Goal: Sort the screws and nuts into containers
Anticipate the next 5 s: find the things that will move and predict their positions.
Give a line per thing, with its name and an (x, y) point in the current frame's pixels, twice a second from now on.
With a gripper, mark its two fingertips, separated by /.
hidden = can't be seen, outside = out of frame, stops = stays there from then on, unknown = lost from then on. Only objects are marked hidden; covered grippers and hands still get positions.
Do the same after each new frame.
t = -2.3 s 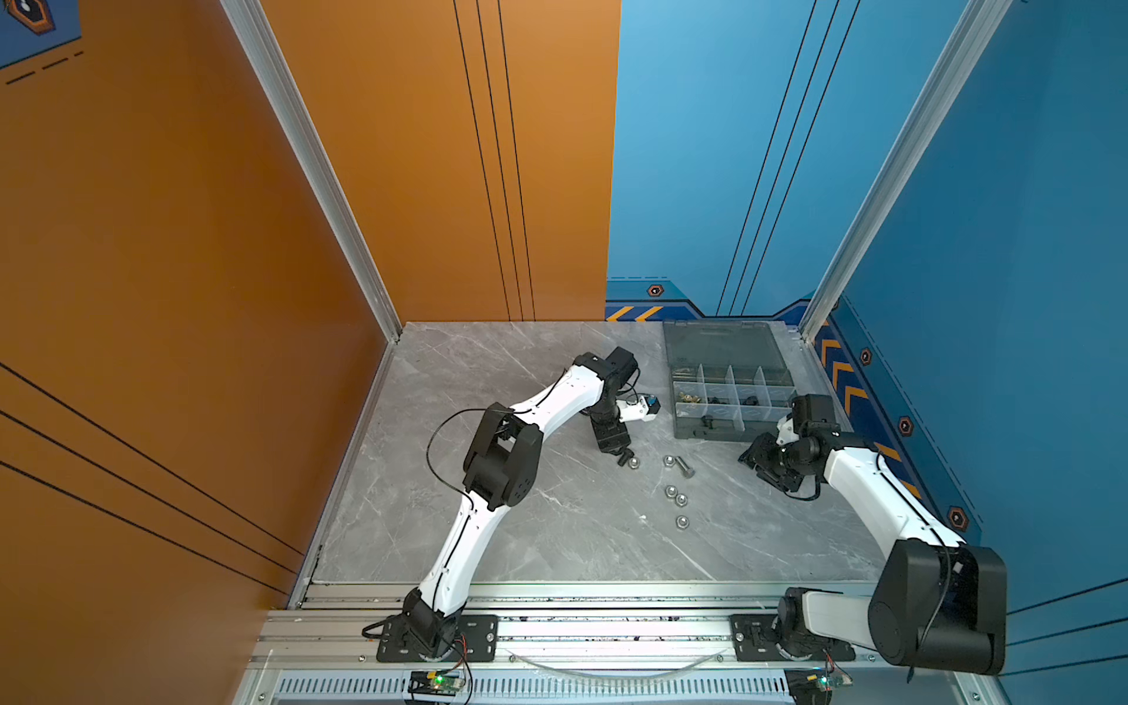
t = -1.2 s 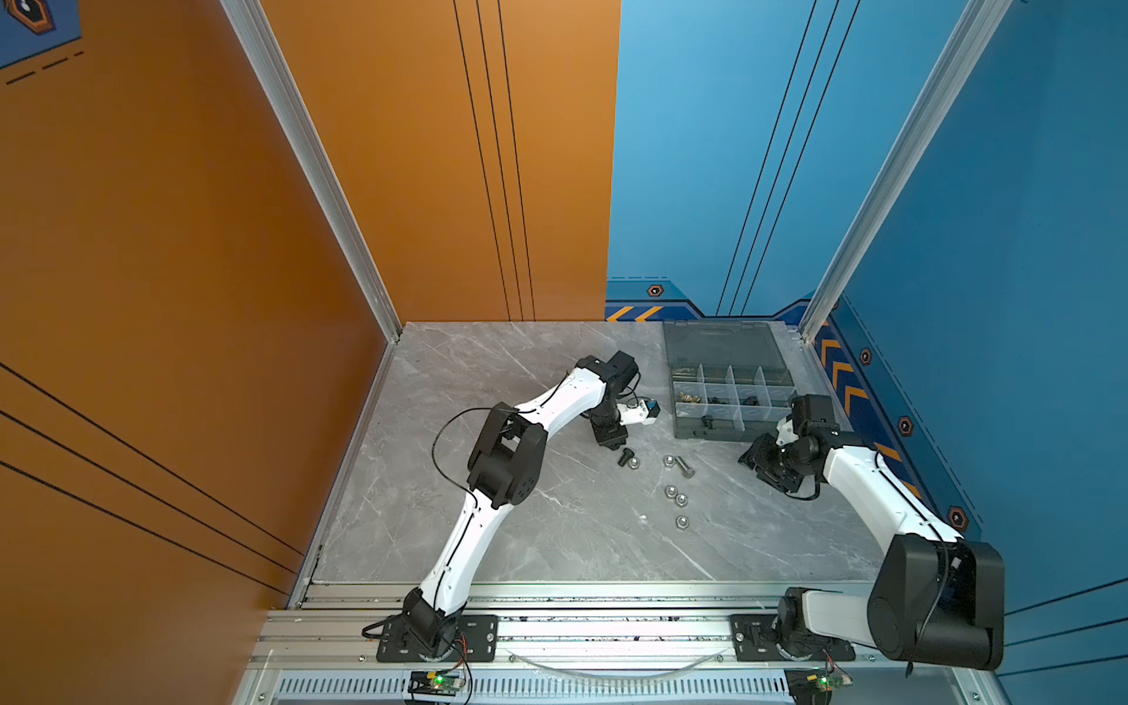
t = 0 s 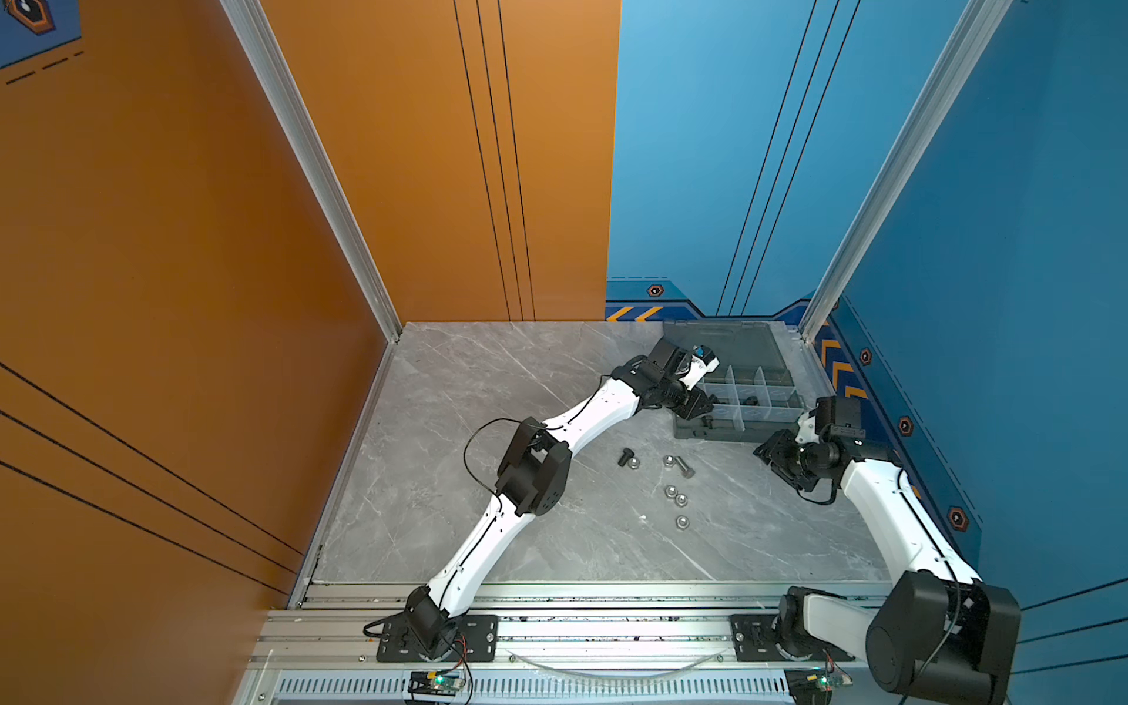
black bolt: (626, 456) (626, 456) (626, 456) (626, 456) (626, 456) (626, 456) (626, 456) (624, 456) (622, 456) (628, 441) (674, 421)
robot's left gripper: (704, 402)/(711, 406) (704, 398)/(712, 402) (699, 410)/(706, 413) (693, 412)/(710, 422) (673, 368)/(698, 381) (571, 420)/(607, 419) (542, 439)/(579, 435) stops
robot's right gripper: (755, 452)/(772, 467) (755, 453)/(772, 468) (755, 454)/(771, 468) (755, 454)/(771, 469) (734, 444)/(752, 457) (655, 437)/(675, 446) (618, 443)/(637, 450) (616, 445)/(635, 453) (619, 450)/(631, 454) (618, 446)/(627, 448) (692, 394)/(700, 398)

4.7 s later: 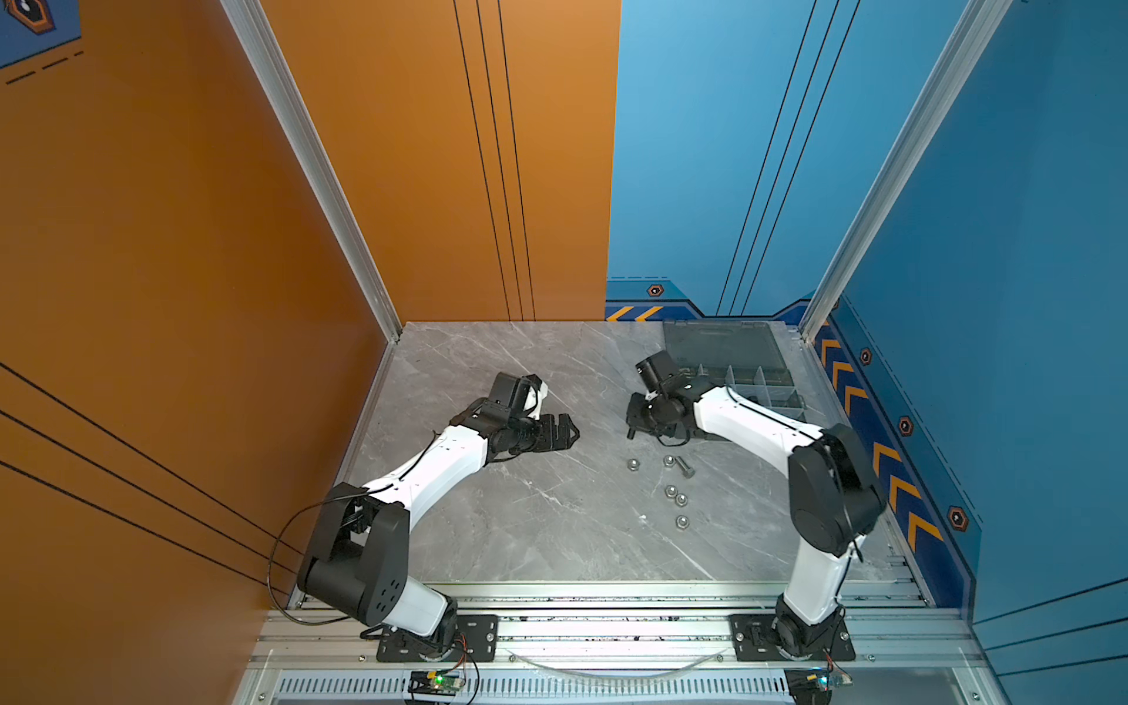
black bolt: (633, 430) (702, 414) (700, 416) (699, 418) (698, 419) (698, 421) (698, 421) (698, 421) (698, 421) hidden hidden
robot's left gripper: (542, 440)/(579, 435) (554, 443)/(591, 440) (559, 439)/(596, 436) (560, 439)/(597, 437) (560, 440)/(597, 438) (567, 441)/(604, 440) (579, 441)/(615, 441) (593, 440)/(629, 442) stops
robot's right gripper: (630, 421)/(639, 424) (704, 401)/(713, 405) (701, 408)/(709, 411) (698, 408)/(707, 411) (696, 405)/(709, 410) (700, 397)/(718, 403) (716, 428)/(737, 437) (714, 460)/(736, 468) (699, 471)/(722, 477) (684, 467)/(705, 468) (681, 473)/(701, 472)

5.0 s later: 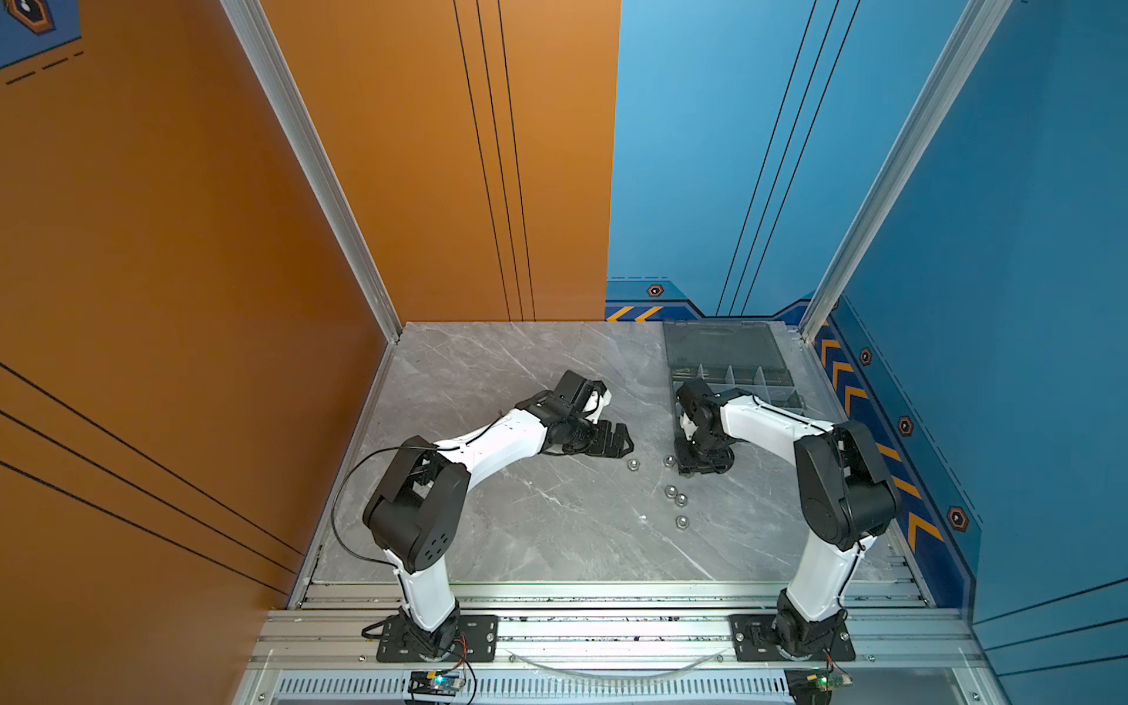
robot's right gripper: (680, 473)/(700, 472) (687, 473)/(693, 473) (693, 457)/(700, 458) (753, 422)/(760, 425) (757, 419)/(764, 422) (754, 423)/(761, 426) (748, 409)/(766, 417) (695, 447)/(716, 451) (664, 461)/(686, 463) (661, 459)/(679, 461) (662, 461)/(673, 461)

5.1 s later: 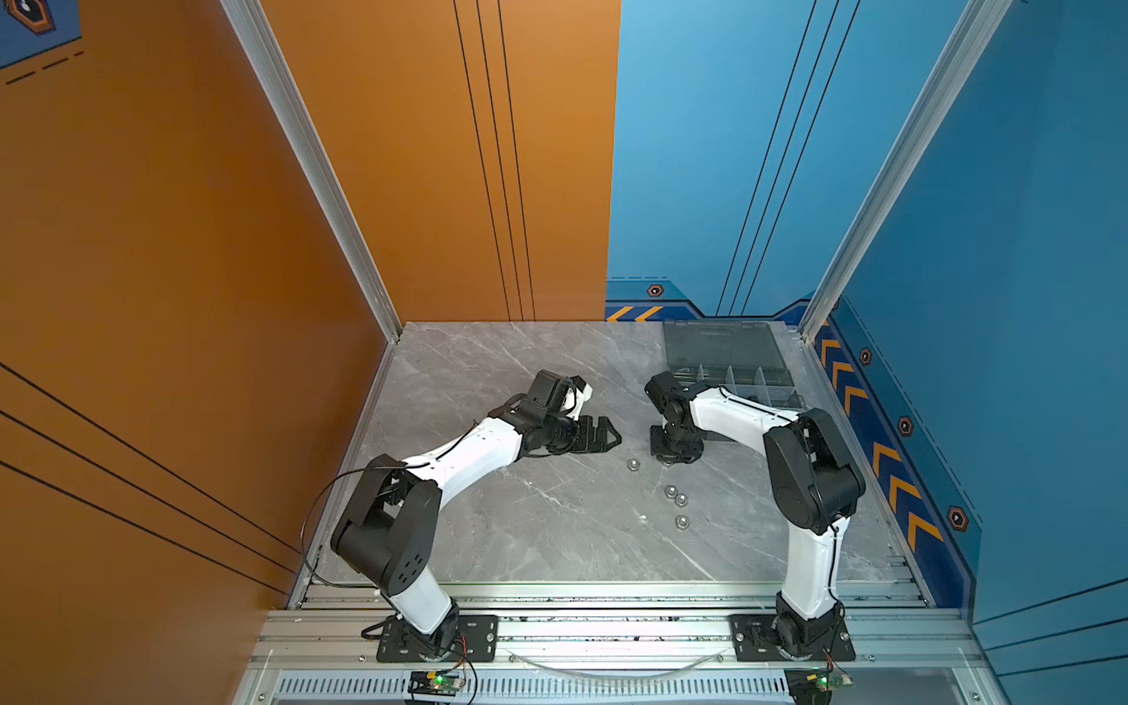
robot's left gripper: (585, 442)/(620, 440) (585, 442)/(619, 439) (585, 442)/(619, 439) (583, 441)/(617, 438) (582, 440)/(616, 437) (582, 440)/(616, 437) (582, 439)/(616, 436) (568, 443)/(601, 437) (560, 447)/(594, 440) stops
robot's right gripper: (663, 460)/(672, 461) (677, 439)/(686, 441) (767, 392)/(775, 397) (781, 387)/(789, 392) (774, 396)/(786, 403) (774, 384)/(792, 394) (709, 438)/(730, 444) (656, 454)/(676, 454) (628, 460)/(648, 460) stops

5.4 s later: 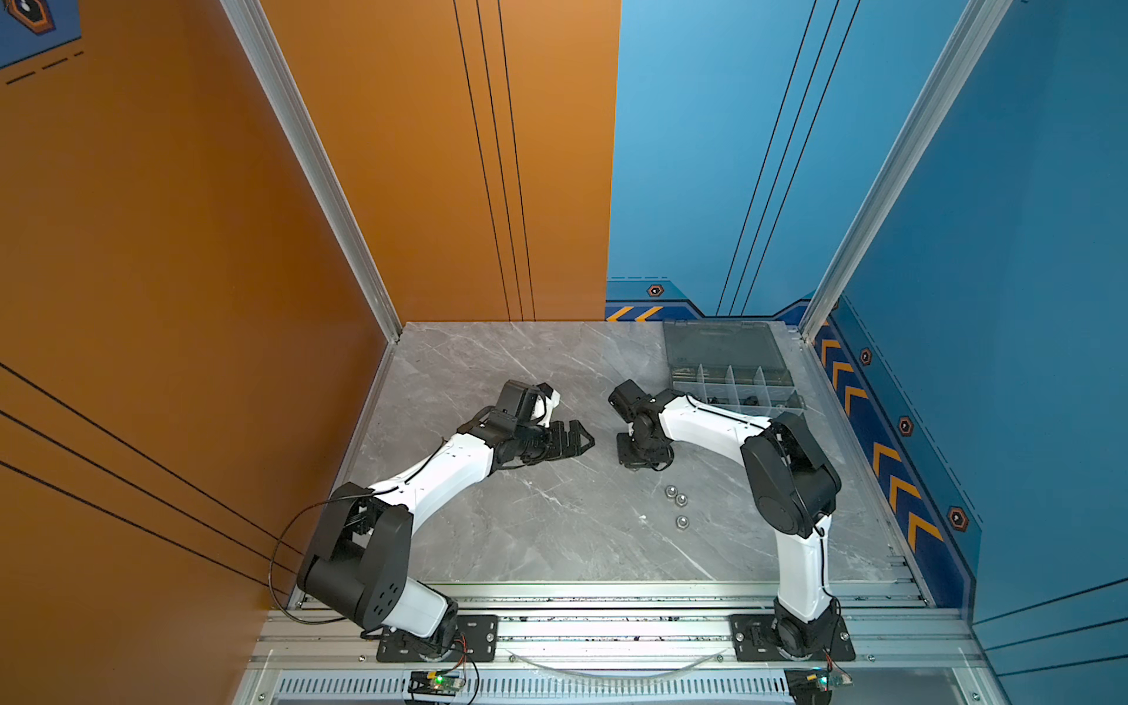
robot's right gripper: (630, 465)/(639, 465) (688, 413)/(697, 415) (778, 390)/(787, 394) (786, 392)/(794, 397) (779, 395)/(793, 402) (759, 382)/(782, 393) (687, 465)/(711, 469) (669, 485)/(691, 481) (659, 492)/(678, 483) (663, 493)/(680, 484) (666, 499)/(681, 491)

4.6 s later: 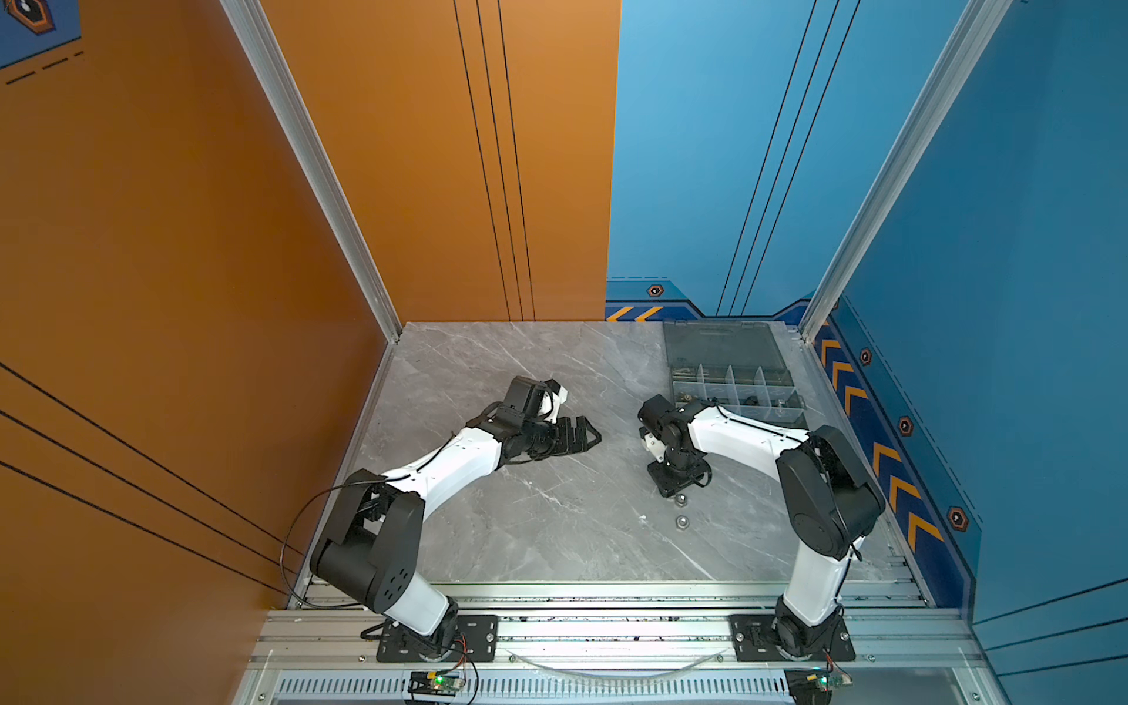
robot's right gripper: (663, 495)/(680, 486) (665, 500)/(680, 492) (668, 497)/(675, 494) (697, 428)/(704, 428) (771, 398)/(779, 401) (784, 394)/(792, 398) (775, 386)/(794, 393) (721, 422)/(748, 429) (686, 487)/(715, 493) (668, 496)/(695, 499) (667, 495)/(688, 496)

